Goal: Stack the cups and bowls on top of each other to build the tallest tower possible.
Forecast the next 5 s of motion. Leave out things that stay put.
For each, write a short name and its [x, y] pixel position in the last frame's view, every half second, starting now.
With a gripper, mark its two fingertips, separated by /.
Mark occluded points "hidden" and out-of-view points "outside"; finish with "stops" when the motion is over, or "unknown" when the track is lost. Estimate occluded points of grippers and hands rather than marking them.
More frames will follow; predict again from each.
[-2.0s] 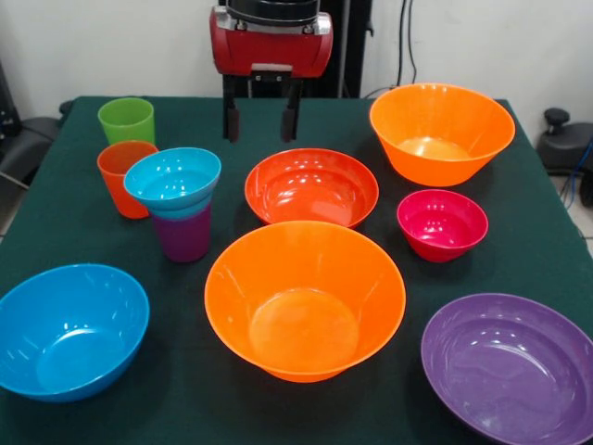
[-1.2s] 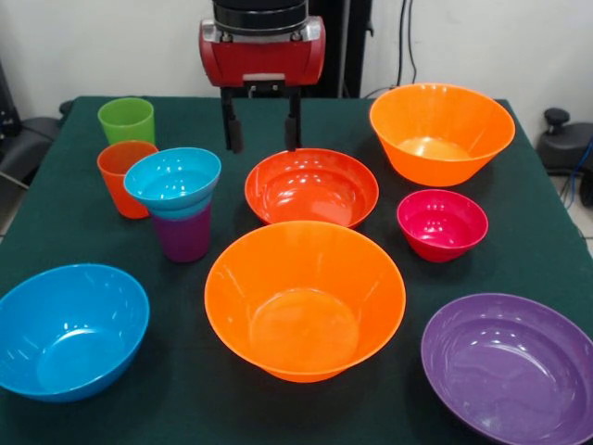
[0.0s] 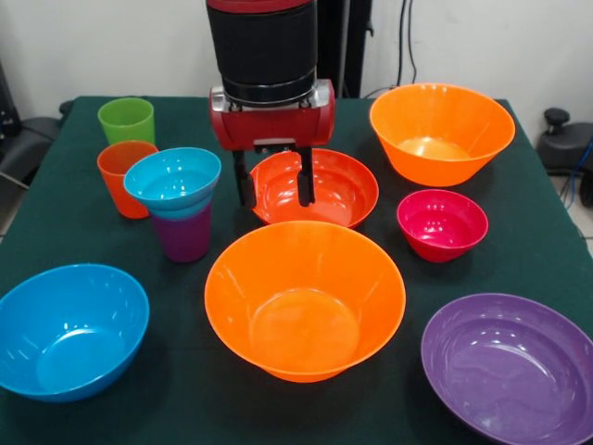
large blue bowl: [70, 332] [70, 332] [70, 332] [70, 332] [70, 332] [70, 332] [70, 332] [70, 332] [70, 332] [56, 326] [56, 326]
gripper: [303, 205]/[261, 207] [304, 231]/[261, 233] [298, 294]/[253, 292] [248, 329]/[202, 326] [191, 338]/[142, 338] [144, 367]/[93, 367] [150, 383]/[101, 385] [156, 383]/[108, 384] [145, 366]/[100, 368] [128, 351]/[84, 354] [134, 350]/[91, 354]

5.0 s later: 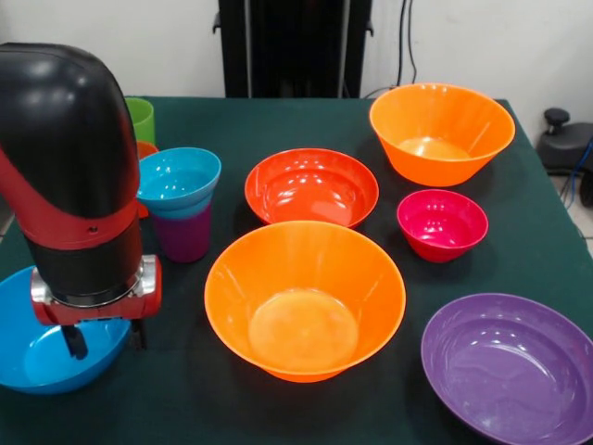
large blue bowl: [56, 326] [49, 333] [31, 342] [18, 348] [33, 317] [68, 222] [93, 124] [150, 83] [161, 68] [153, 64] [162, 66]
gripper: [135, 350]/[92, 354] [158, 354]/[118, 359] [113, 350]/[111, 351] [101, 346]/[101, 346] [118, 323]/[118, 323] [154, 226]/[154, 226] [176, 119]/[176, 119] [243, 70]/[243, 70] [249, 64]/[249, 64] [227, 59]/[227, 59] [234, 62]/[234, 62]

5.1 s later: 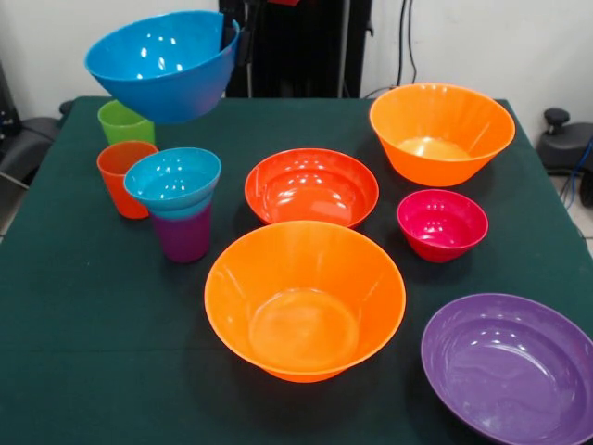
large blue bowl: [163, 66] [185, 84] [185, 109] [173, 136] [167, 142] [162, 126] [155, 123] [155, 121] [163, 123] [167, 130] [153, 130]
gripper: [238, 62]/[238, 62] [260, 80]/[260, 80] [266, 108]/[266, 108] [254, 133]/[254, 133] [247, 142]/[247, 142] [240, 129]/[240, 129] [232, 126]/[232, 126] [231, 123]/[231, 123] [239, 124]/[239, 124] [241, 130]/[241, 130] [225, 131]/[225, 131]

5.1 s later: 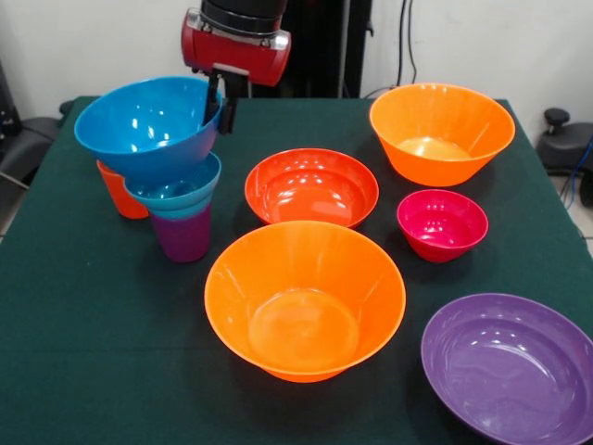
large blue bowl: [148, 130] [150, 139] [153, 144] stops
gripper: [221, 132]/[221, 132] [221, 144]/[221, 144] [224, 146]/[224, 146] [227, 146]/[227, 146] [245, 150]/[210, 143] [245, 151]/[209, 144] [242, 136]/[204, 128] [237, 104]/[196, 93] [261, 85]/[219, 75] [289, 84]/[245, 74] [325, 82]/[278, 73]

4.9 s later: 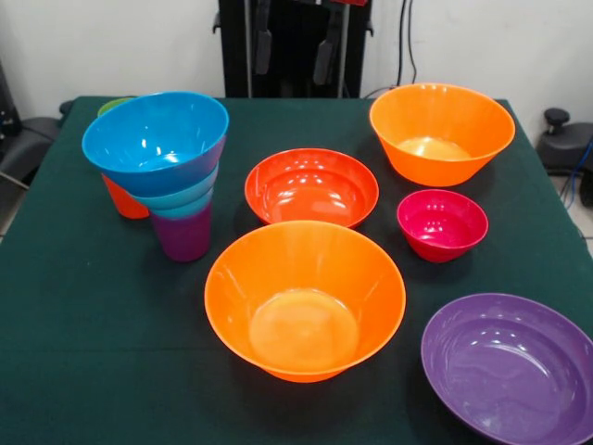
gripper: [317, 82]/[271, 73] [382, 90]/[334, 82] [457, 141]/[406, 135] [478, 231]/[423, 222] [449, 314]/[392, 298] [460, 358]/[401, 341] [475, 373]/[415, 356] [475, 372]/[415, 355] [472, 371]/[412, 353] [457, 378]/[400, 361] [450, 402]/[396, 386]

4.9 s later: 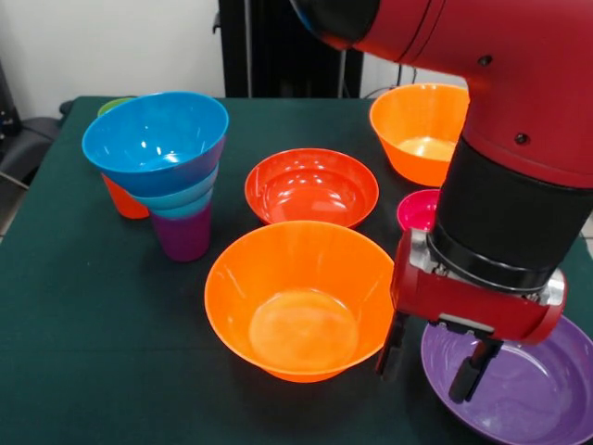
gripper: [450, 402]/[396, 386] [461, 411]/[407, 396] [473, 398]/[419, 383] [478, 397]/[423, 382] [476, 398]/[423, 384] [460, 381]/[412, 368] [436, 373]/[393, 360] [446, 389]/[402, 378] [436, 384]/[394, 376] [446, 386]/[404, 379] [448, 391]/[406, 387]

